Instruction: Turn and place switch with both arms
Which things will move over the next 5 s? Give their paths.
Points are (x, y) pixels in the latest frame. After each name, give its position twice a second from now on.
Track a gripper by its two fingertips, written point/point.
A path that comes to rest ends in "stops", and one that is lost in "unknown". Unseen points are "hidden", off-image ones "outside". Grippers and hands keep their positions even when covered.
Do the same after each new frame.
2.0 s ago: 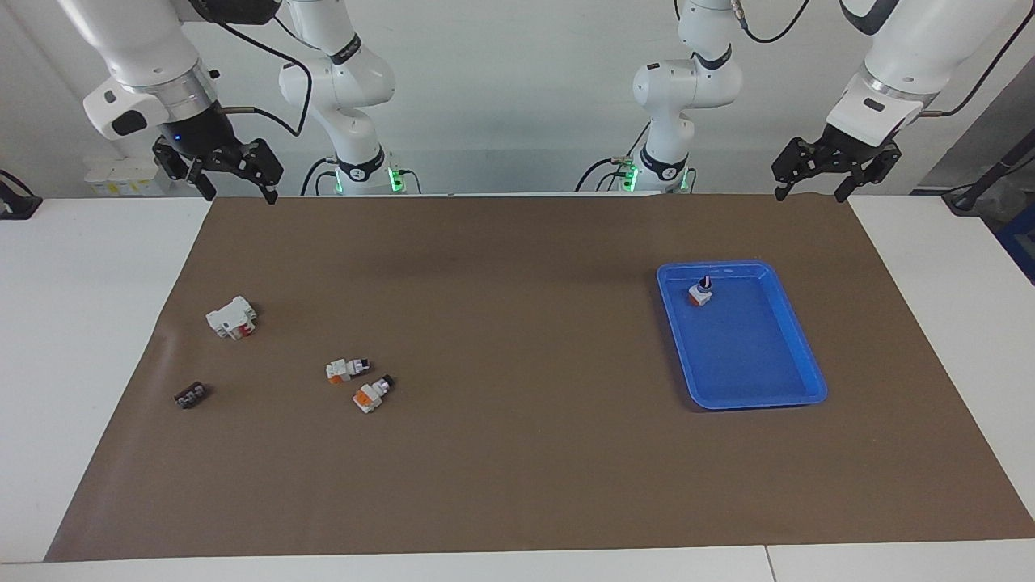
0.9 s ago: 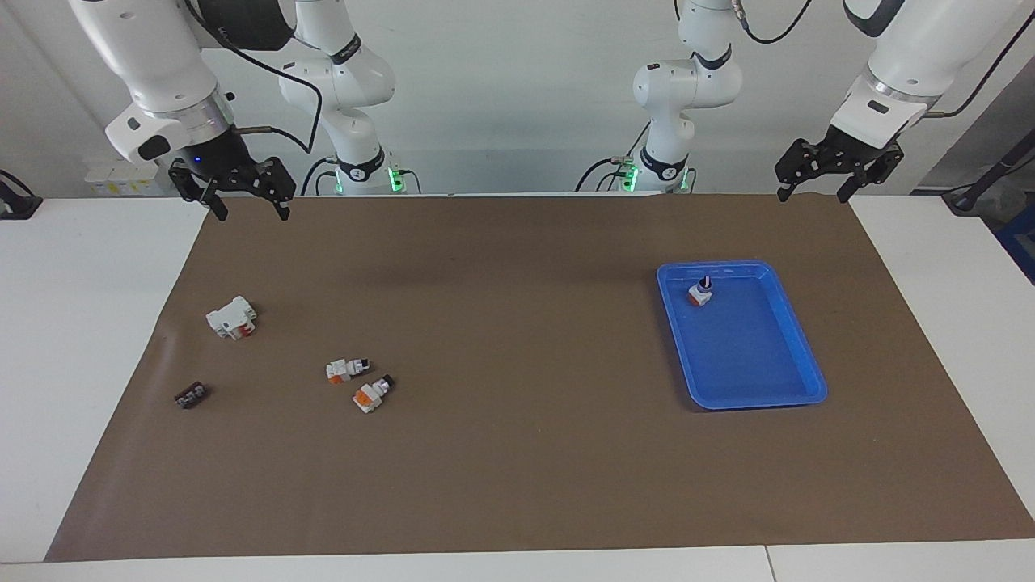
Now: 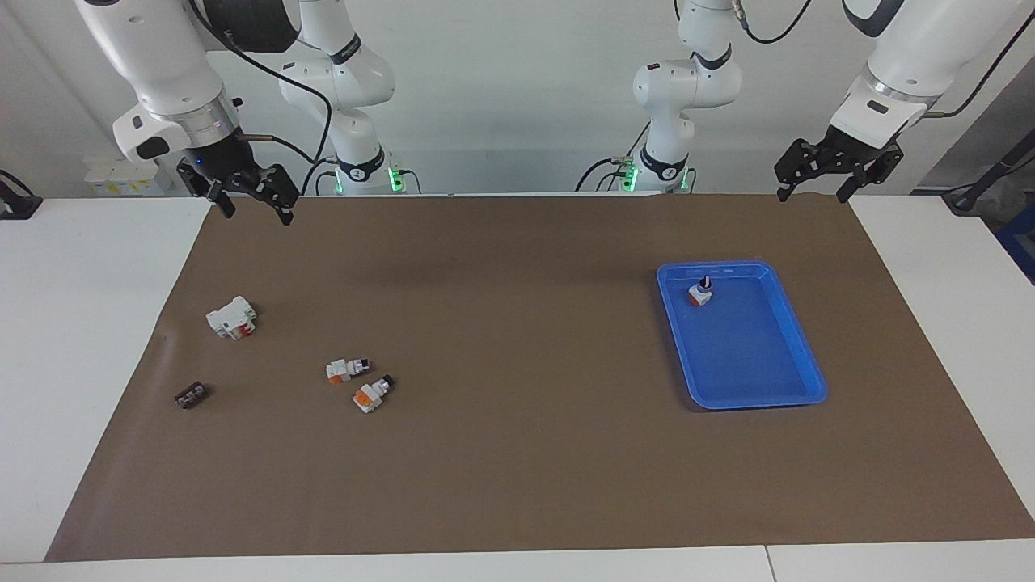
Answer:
white and orange switch with black knob: (348, 370) (348, 370) (348, 370) (348, 370) (348, 370) (348, 369) (364, 349) (415, 306) (511, 250) (579, 236) (593, 231)
left gripper: (230, 217)/(288, 225) (233, 215)/(288, 228) (314, 306)/(314, 316) (334, 368)/(331, 382) (343, 370)/(343, 386) (344, 367)/(346, 382) (361, 346)/(364, 361) (412, 301)/(417, 319) (511, 247)/(516, 265) (577, 234)/(581, 252) (590, 230)/(593, 247)
right gripper: (783, 200)/(843, 202) (780, 204)/(841, 205) (779, 209)/(841, 212) (777, 213)/(839, 216) (776, 213)/(838, 217) (771, 215)/(832, 218) (765, 214)/(824, 219) (742, 209)/(793, 218) (688, 197)/(723, 211) (632, 184)/(652, 199) (607, 176)/(650, 207)

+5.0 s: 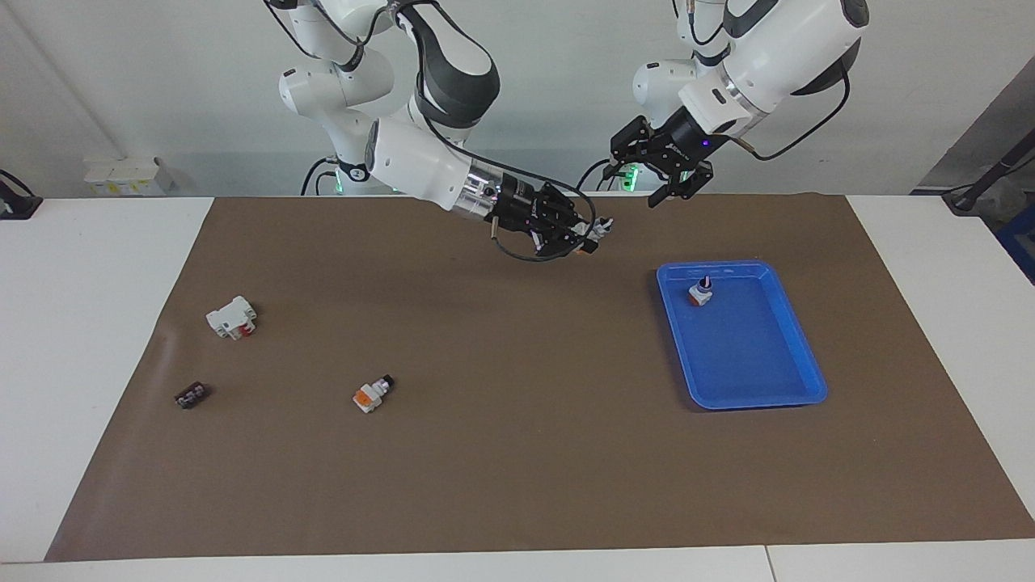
right gripper: (606, 176)/(650, 207) (605, 199)/(648, 224) (599, 203)/(629, 230) (609, 212)/(628, 233) (604, 216)/(620, 230) (602, 214)/(616, 230) (600, 216)/(612, 229) (601, 219)/(609, 227) (602, 221)/(608, 225) (601, 223)/(606, 225) (597, 227)/(600, 225)

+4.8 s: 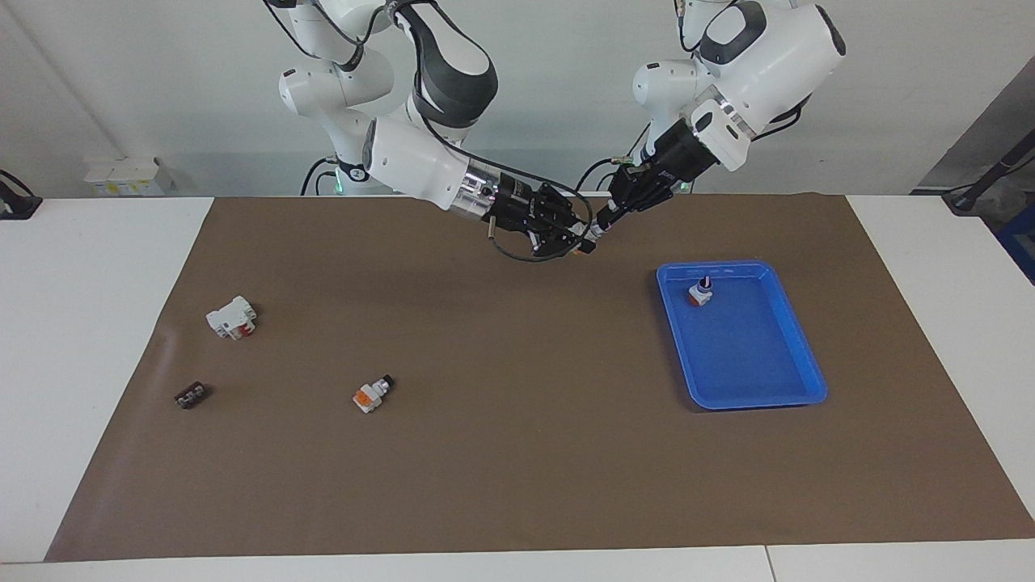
white and orange switch with black knob: (590, 233) (582, 237) (581, 238) (581, 238) (565, 243) (585, 251) (624, 276) (679, 293) (710, 304) (718, 309) (721, 310)
left gripper: (587, 231)/(590, 249) (579, 234)/(582, 254) (577, 234)/(582, 254) (577, 233)/(582, 255) (587, 211)/(589, 245) (582, 207)/(579, 244) (533, 236)/(531, 253) (420, 272)/(434, 288) (294, 257)/(342, 271) (232, 214)/(288, 228) (205, 199)/(265, 212)
right gripper: (600, 225)/(605, 225) (594, 229)/(592, 225) (593, 231)/(589, 225) (593, 231)/(589, 225) (581, 234)/(576, 228) (602, 241)/(598, 235) (642, 266)/(637, 260) (695, 284)/(690, 279) (719, 295)/(720, 290) (722, 299)/(727, 295) (716, 301)/(734, 293)

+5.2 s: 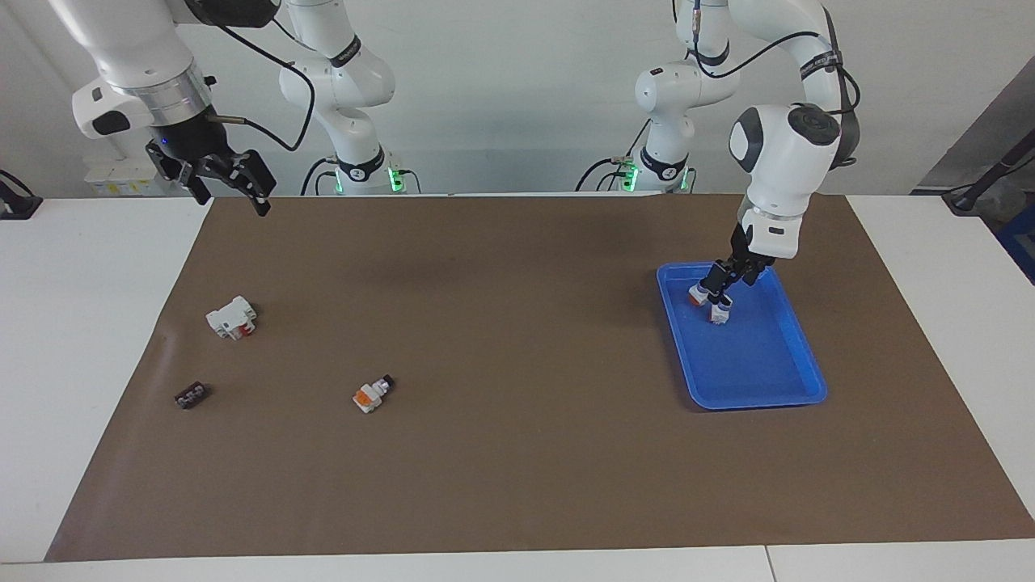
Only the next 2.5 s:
right gripper: (710, 301)/(737, 289) (752, 287)/(802, 282) (782, 241)/(844, 243) (777, 213)/(840, 216) (768, 204)/(827, 207) (767, 204)/(825, 205)

